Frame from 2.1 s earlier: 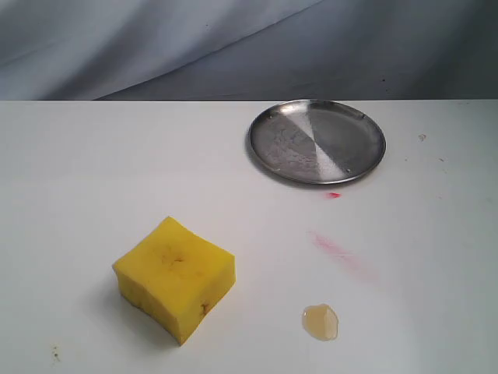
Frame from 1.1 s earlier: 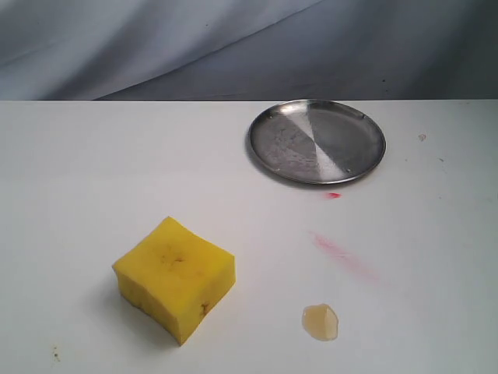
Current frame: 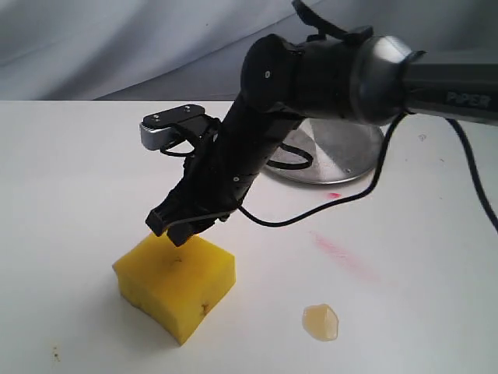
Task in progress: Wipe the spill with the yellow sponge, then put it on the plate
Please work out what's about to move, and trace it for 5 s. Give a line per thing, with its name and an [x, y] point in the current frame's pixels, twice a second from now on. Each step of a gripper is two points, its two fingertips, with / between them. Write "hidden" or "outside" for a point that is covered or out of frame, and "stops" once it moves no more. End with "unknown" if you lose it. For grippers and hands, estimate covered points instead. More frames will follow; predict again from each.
yellow sponge: [174, 278] [176, 279] [195, 286] [278, 309] [327, 295] [332, 273] [266, 300] [321, 314] [431, 306] [411, 308] [359, 312]
robot's right gripper: [168, 240]/[189, 226] [169, 280]/[209, 253] [199, 272]/[205, 267] [295, 306]/[300, 300] [399, 289]/[404, 284] [376, 282]/[381, 281] [265, 285]/[270, 282] [350, 325]/[354, 321] [474, 309]/[479, 306] [324, 257]/[329, 256] [303, 314]/[307, 310]

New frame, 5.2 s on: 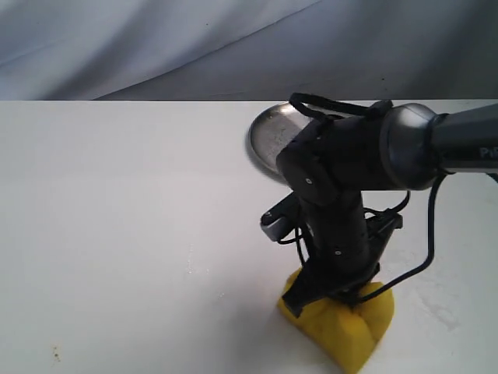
yellow sponge: [338, 314] [442, 310] [329, 286] [346, 301] [438, 307] [400, 160] [327, 112] [311, 131] [310, 136] stops
robot's right gripper: [347, 303]/[351, 299] [454, 299]/[459, 296] [377, 267]/[382, 266] [335, 306]/[339, 303] [473, 311]/[477, 307] [414, 142]/[418, 141] [323, 112]/[327, 113] [301, 119]/[335, 119] [339, 88]/[360, 88] [394, 159]/[394, 159] [456, 200]/[456, 200]

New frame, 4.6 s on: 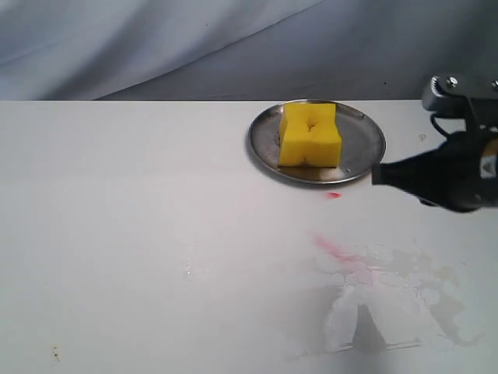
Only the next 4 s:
robot's right gripper: [406, 182]/[406, 182] [468, 201]/[468, 201] outside outside outside stops

